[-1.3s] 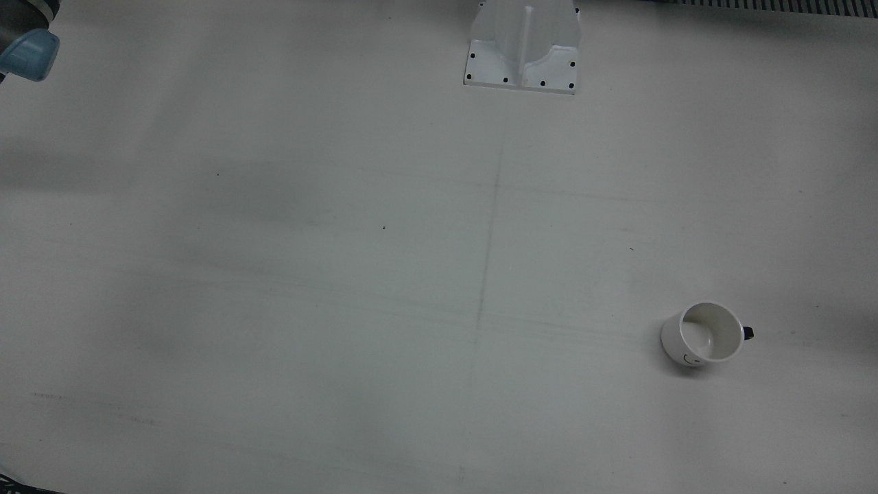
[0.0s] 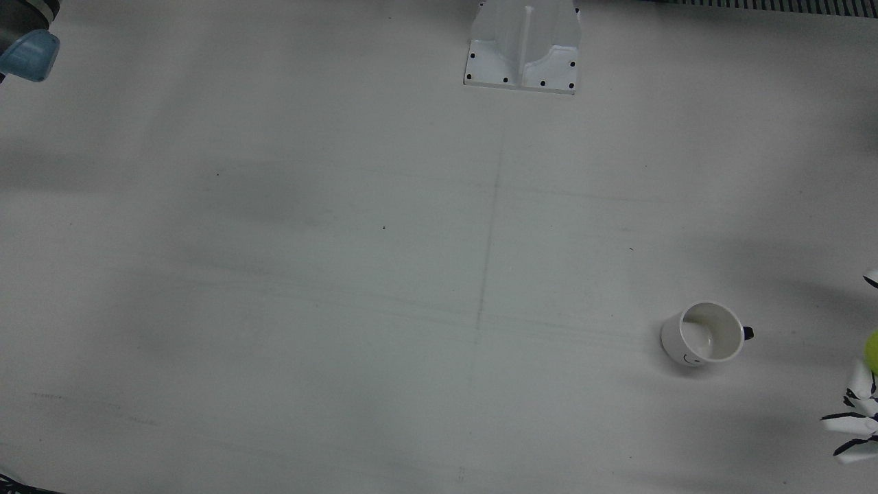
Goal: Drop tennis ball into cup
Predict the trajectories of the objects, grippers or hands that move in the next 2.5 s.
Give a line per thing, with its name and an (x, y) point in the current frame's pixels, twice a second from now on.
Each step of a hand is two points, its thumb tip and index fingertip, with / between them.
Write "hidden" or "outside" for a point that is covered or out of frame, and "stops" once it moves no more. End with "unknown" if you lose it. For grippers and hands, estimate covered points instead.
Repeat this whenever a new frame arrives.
yellow tennis ball: (877, 353) (816, 347) (753, 341) (704, 336) (700, 335) (696, 335)
white and black robot hand: (864, 276)/(860, 362) (829, 272)/(813, 370) (793, 268)/(765, 377) (766, 265)/(728, 383) outside outside

